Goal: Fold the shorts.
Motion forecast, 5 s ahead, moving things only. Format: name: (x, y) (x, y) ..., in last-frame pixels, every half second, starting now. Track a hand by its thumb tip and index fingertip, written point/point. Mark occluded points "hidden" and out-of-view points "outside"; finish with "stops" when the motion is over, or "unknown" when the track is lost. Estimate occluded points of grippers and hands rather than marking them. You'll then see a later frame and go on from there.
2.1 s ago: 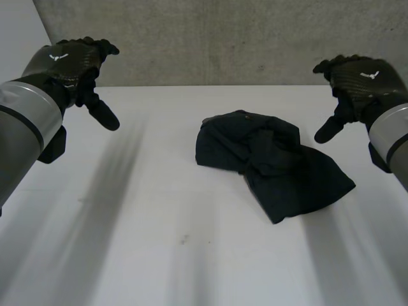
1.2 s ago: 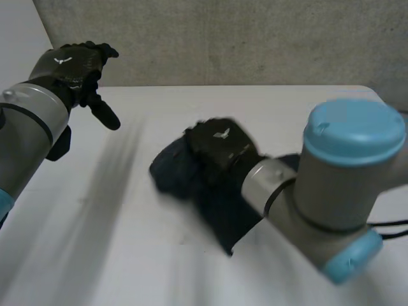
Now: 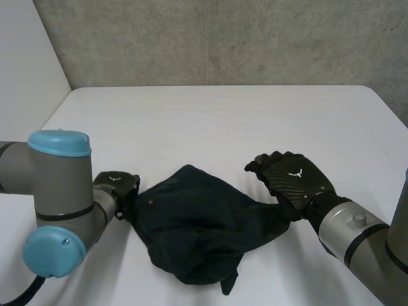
dark shorts: (204, 223) (132, 140) (229, 201) (226, 200) (222, 194) (217, 180) (207, 188) (196, 196) (201, 175) (210, 136) (208, 137)
left robot hand: (129, 217)/(137, 188) (91, 92)/(98, 61) (269, 201)/(302, 151) (149, 226)/(159, 156) (156, 224)/(166, 198) (131, 131)/(140, 112) (147, 187)/(156, 158) (163, 244)/(172, 204) (141, 180)/(151, 156) (95, 64)/(103, 45) (106, 44)/(114, 18)
right robot hand: (275, 224)/(246, 169) (277, 224)/(255, 159) (347, 185)/(342, 124) (328, 230)/(291, 163) (312, 228)/(294, 207) (335, 137)/(317, 118) (311, 154)/(299, 135) (288, 172)/(280, 153) (299, 138)/(291, 116) (326, 67)/(316, 43) (318, 74)/(305, 47)

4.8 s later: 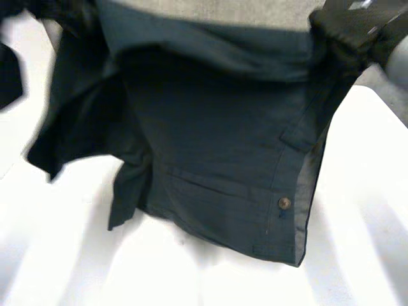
dark shorts: (204, 124) (214, 156) (220, 175) (220, 175) (218, 175) (215, 173) (215, 172) (215, 171) (215, 171) (213, 178) (209, 197)
left robot hand: (89, 25)/(99, 10) (132, 72)/(137, 30) (157, 131)/(162, 77) (155, 208)/(166, 161) (150, 188)/(159, 164) (147, 147)/(154, 127) (140, 187)/(149, 156) (137, 209)/(148, 178) (136, 209)/(148, 183) (128, 206)/(141, 183) (112, 198)/(122, 180)
right robot hand: (328, 57)/(316, 35) (304, 100)/(290, 65) (288, 153)/(272, 111) (286, 222)/(266, 181) (283, 241)/(263, 207) (283, 230)/(263, 197) (287, 224)/(267, 195) (289, 221)/(270, 194) (291, 219)/(272, 193) (295, 213)/(276, 188) (303, 202)/(285, 179)

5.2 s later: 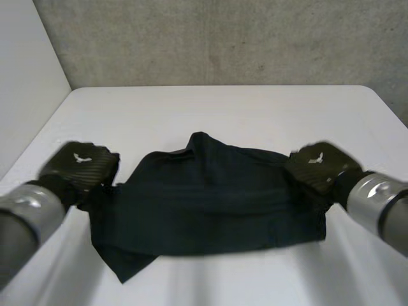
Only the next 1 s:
dark shorts: (207, 204) (208, 158) (204, 54)
left robot hand: (105, 194)/(115, 178) (121, 134)/(128, 121) (110, 40)/(116, 27)
right robot hand: (306, 198)/(289, 175) (301, 148)/(287, 129) (303, 48)/(291, 24)

